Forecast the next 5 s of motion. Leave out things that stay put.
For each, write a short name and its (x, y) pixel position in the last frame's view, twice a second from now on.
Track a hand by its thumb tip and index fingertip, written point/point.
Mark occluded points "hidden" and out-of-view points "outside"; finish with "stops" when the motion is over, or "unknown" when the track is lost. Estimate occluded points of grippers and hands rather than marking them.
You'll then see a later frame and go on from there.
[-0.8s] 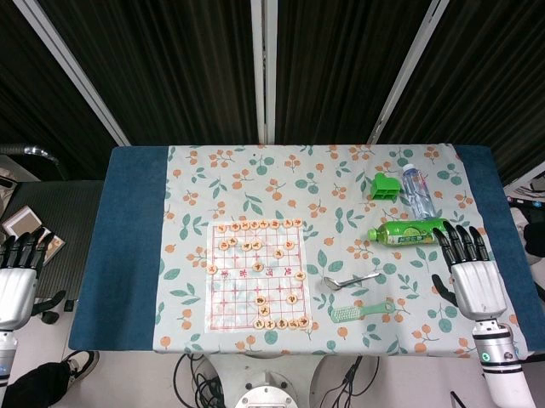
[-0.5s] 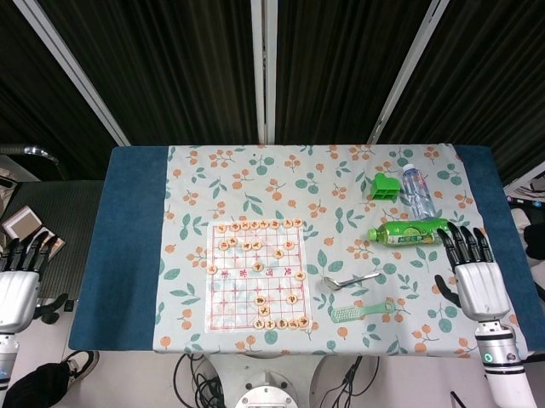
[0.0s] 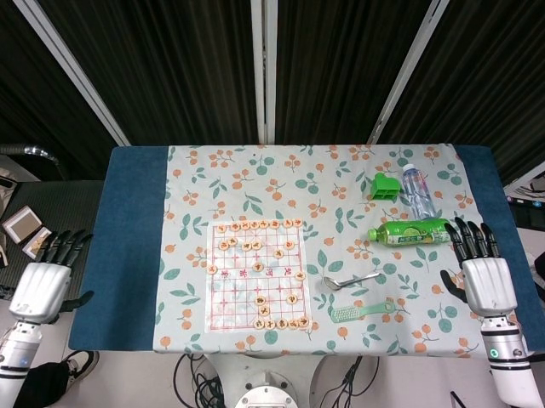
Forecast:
round wooden chess piece: (258, 267) (258, 267) (258, 267) (258, 267) (258, 267) (258, 267) (258, 267) (257, 268) (256, 261) (256, 255) (258, 253)
left robot hand: (93, 292)/(92, 235) (165, 285)/(182, 236) (218, 276)/(239, 240) (241, 278)/(258, 253) (248, 274)/(263, 255) (250, 272)/(260, 259) (252, 273)/(260, 262) (254, 271)/(259, 263) (253, 264)/(258, 256) (253, 258)/(259, 248) (254, 258)/(267, 241)
right robot hand: (443, 271)/(446, 224) (452, 274)/(458, 227) (466, 276)/(477, 229) (471, 275)/(485, 227) (476, 271)/(492, 224) (478, 270)/(494, 222) (477, 270)/(492, 223) stops

